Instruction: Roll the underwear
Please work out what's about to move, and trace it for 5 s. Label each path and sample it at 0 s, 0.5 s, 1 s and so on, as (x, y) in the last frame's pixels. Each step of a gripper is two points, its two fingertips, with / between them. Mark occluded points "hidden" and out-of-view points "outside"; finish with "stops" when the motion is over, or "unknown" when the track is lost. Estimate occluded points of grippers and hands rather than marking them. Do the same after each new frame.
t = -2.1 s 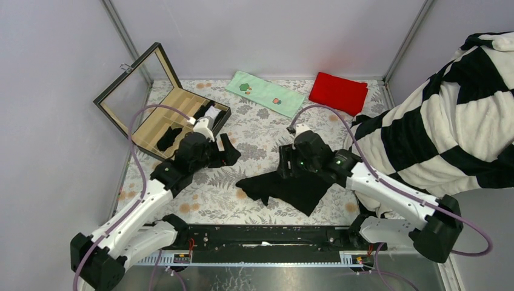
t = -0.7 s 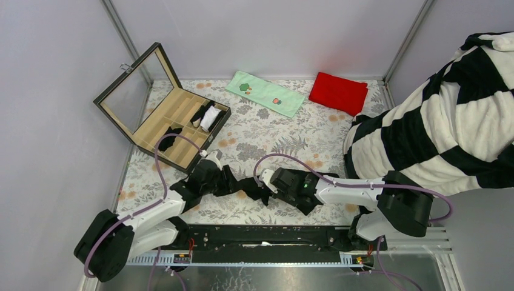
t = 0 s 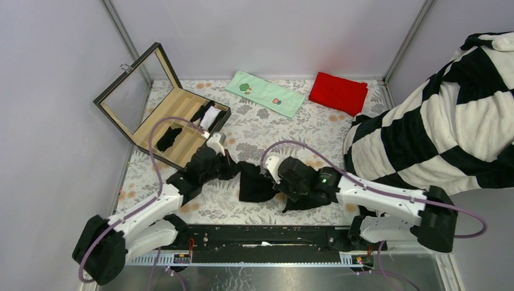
black underwear: (283, 187) (263, 193) (256, 204) (256, 201) (256, 201) (256, 201) (267, 189) (273, 180) (268, 197) (275, 191) (279, 187)
robot's left gripper: (242, 167)/(242, 167) (229, 159)/(229, 159) (233, 171)/(233, 171) (237, 162)/(237, 162) (236, 160)/(236, 160) (236, 161)/(236, 161) (232, 155)/(232, 155) (221, 152)/(221, 152) (227, 167)/(227, 167) (233, 139)/(244, 133) (235, 163)/(248, 161)
robot's right gripper: (284, 190)/(284, 190) (282, 203)/(282, 203) (288, 192)/(298, 186) (287, 195)/(301, 190) (293, 199)/(305, 205) (288, 198)/(294, 203) (296, 175)/(296, 175) (305, 174)/(305, 174) (305, 177)/(305, 177) (313, 158)/(324, 160) (311, 155)/(326, 158)

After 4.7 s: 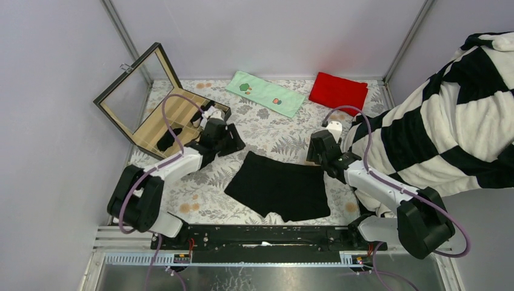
black underwear: (279, 187) (279, 187) (279, 187) (279, 187) (279, 187) (272, 181) (270, 178) (269, 177) (269, 176) (270, 176) (275, 177)
robot's left gripper: (233, 147)/(245, 143) (230, 168)/(244, 166) (235, 165)/(244, 164) (231, 159)/(243, 157) (251, 164)/(262, 164) (245, 156)/(256, 155) (246, 150)/(259, 150) (277, 182)/(291, 187) (308, 199)/(322, 206) (310, 204)/(312, 205) (311, 206)/(311, 206)
robot's right gripper: (312, 153)/(325, 155) (309, 166)/(323, 169) (310, 173)/(324, 175) (309, 169)/(323, 172) (310, 164)/(324, 168) (314, 163)/(329, 168) (307, 165)/(319, 170) (312, 166)/(312, 167) (312, 167)/(312, 167) (313, 168)/(313, 168) (318, 168)/(318, 168)

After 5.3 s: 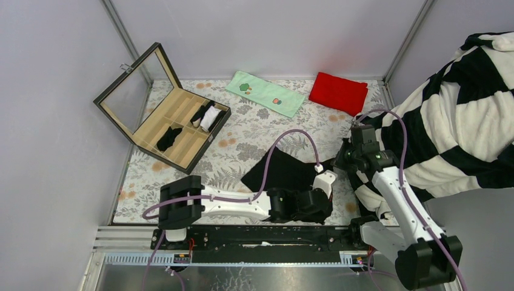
black underwear: (290, 182) (294, 184) (286, 178) (286, 178) (283, 178) (282, 178) (281, 178) (280, 178) (280, 179) (281, 181) (283, 184)
robot's left gripper: (329, 211)/(329, 211) (313, 189)/(313, 189) (284, 173)/(284, 173) (265, 179)/(265, 179) (259, 180)/(259, 180) (255, 179)/(255, 179) (233, 169)/(246, 169) (242, 177)/(256, 179) (253, 178)/(257, 179) (257, 187)/(257, 187) (262, 197)/(262, 197)
robot's right gripper: (333, 163)/(333, 163) (329, 158)/(329, 158) (310, 148)/(310, 148) (296, 148)/(296, 148) (289, 149)/(289, 149) (284, 148)/(286, 150) (286, 133)/(299, 138) (291, 147)/(302, 150) (287, 148)/(298, 151) (281, 147)/(293, 150) (263, 156)/(274, 156)

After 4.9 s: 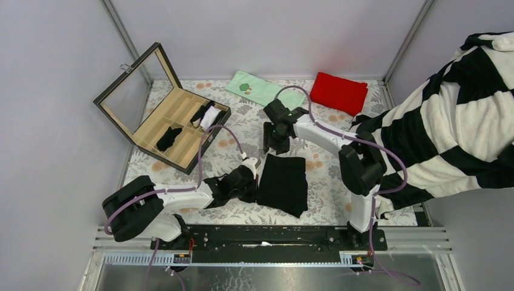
black underwear: (283, 184) (283, 186) (283, 186) (283, 186) (277, 179) (279, 179) (287, 182) (291, 187) (287, 182) (279, 168) (280, 168)
robot's left gripper: (261, 195)/(261, 195) (261, 197)/(261, 197) (261, 197)/(261, 197) (261, 196)/(261, 196) (257, 181)/(257, 181) (259, 181)/(259, 181) (274, 189)/(274, 189) (282, 198)/(282, 198) (279, 192)/(279, 192) (257, 172)/(257, 172) (256, 174)/(256, 174)
robot's right gripper: (265, 152)/(276, 153) (259, 159)/(270, 158) (263, 162)/(271, 161) (269, 161)/(269, 161) (268, 151)/(268, 151) (275, 148)/(275, 148) (285, 152)/(285, 152) (292, 159)/(292, 159) (292, 154)/(292, 154) (280, 139)/(280, 139) (282, 141)/(282, 141)

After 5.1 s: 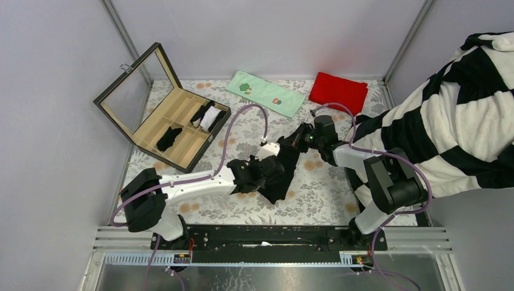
black underwear: (281, 169) (283, 172) (285, 175) (287, 177) stops
robot's left gripper: (257, 175)/(257, 175) (264, 179)/(264, 179) (270, 183)/(270, 183) (276, 185)/(276, 185) (286, 196)/(286, 196) (284, 198)/(294, 204) (264, 179)/(277, 184) (263, 183)/(276, 187) (262, 184)/(275, 189) stops
robot's right gripper: (282, 143)/(282, 143) (287, 149)/(287, 149) (296, 155)/(296, 155) (301, 161)/(301, 161) (300, 161)/(300, 161) (299, 161)/(299, 161) (297, 159)/(304, 161) (303, 152)/(313, 155) (298, 160)/(298, 160) (298, 158)/(298, 158) (289, 196)/(289, 196)

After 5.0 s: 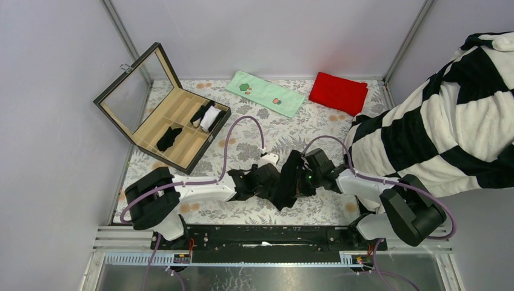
black underwear: (287, 180) (289, 180) (292, 179) (289, 180) (290, 178) (290, 176) (288, 173) (283, 172) (277, 171) stops
robot's left gripper: (261, 187)/(274, 191) (260, 185)/(273, 189) (284, 205)/(284, 205) (316, 206)/(316, 206) (301, 211)/(301, 211) (282, 193)/(282, 193) (268, 174)/(268, 174) (260, 157)/(260, 157) (243, 152)/(243, 152) (258, 184)/(271, 183) (266, 192)/(279, 191)
robot's right gripper: (289, 195)/(289, 195) (290, 165)/(293, 165) (275, 152)/(275, 152) (283, 153)/(283, 153) (289, 152)/(289, 152) (300, 158)/(300, 158) (310, 174)/(310, 174) (298, 191)/(298, 191) (301, 184)/(302, 184) (291, 178)/(303, 181) (294, 181)/(307, 185)

